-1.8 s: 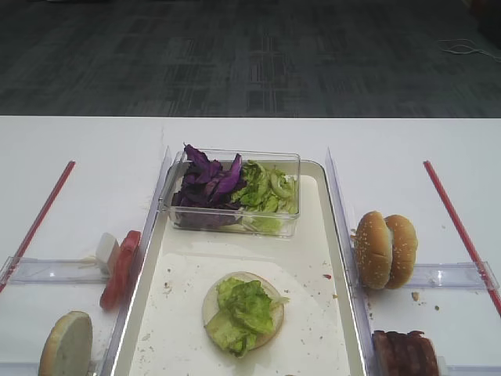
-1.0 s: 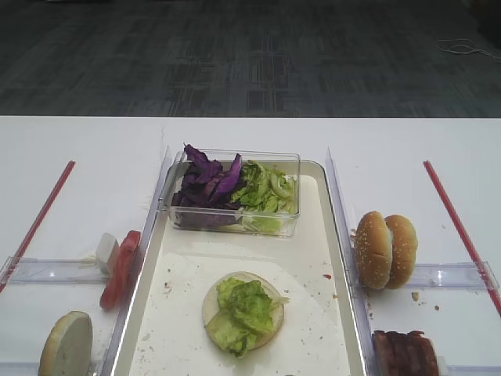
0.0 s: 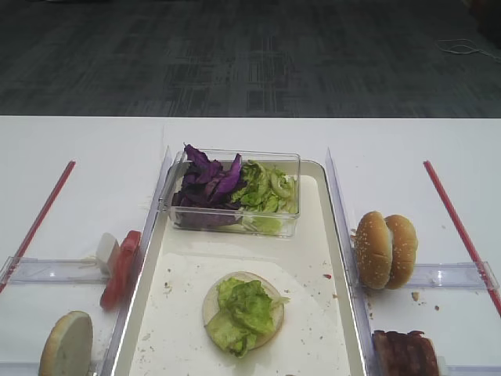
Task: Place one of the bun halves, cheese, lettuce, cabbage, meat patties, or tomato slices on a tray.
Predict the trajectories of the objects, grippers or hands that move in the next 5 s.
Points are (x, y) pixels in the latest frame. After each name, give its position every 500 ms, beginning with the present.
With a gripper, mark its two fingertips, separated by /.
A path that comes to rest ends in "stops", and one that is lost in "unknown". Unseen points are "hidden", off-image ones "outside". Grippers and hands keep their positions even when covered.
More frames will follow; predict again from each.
robot's left gripper: outside outside outside outside outside/(22, 239) outside/(40, 227) (60, 218)/(108, 223) (109, 230)/(157, 236) (116, 244)/(160, 249) (124, 254)/(159, 258) (125, 256)/(157, 260)

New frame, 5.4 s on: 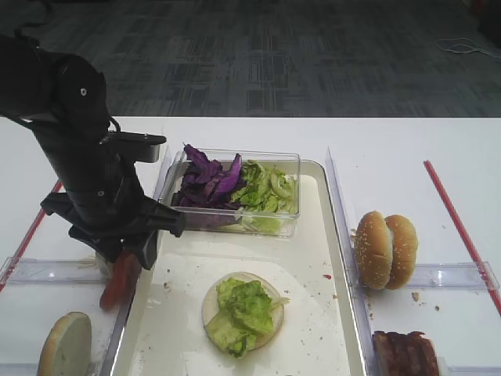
red tomato slices: (121, 270) (121, 270) (121, 270) (121, 270) (120, 270) (120, 253) (156, 247) (220, 255) (252, 259) (246, 297) (238, 301)
robot's left gripper: (121, 257)/(149, 261) (125, 257)/(144, 260) (121, 256)/(136, 258) (125, 256)/(132, 258) (126, 258)/(129, 258) (123, 240)/(126, 240) (134, 235)/(137, 235) (247, 231)/(250, 231) (250, 249)/(252, 248) (246, 285)/(248, 285) (231, 292)/(237, 291)

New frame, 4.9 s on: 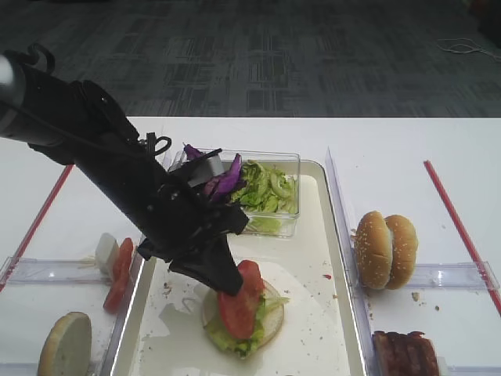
red tomato slices: (240, 300) (232, 305) stops
robot's left gripper: (236, 290)/(238, 290) (218, 293)/(248, 288) (215, 289)/(251, 284) (222, 244)/(259, 239) (219, 203)/(258, 195) (119, 203)/(161, 212) (89, 199)/(134, 212) outside/(29, 185) outside outside outside

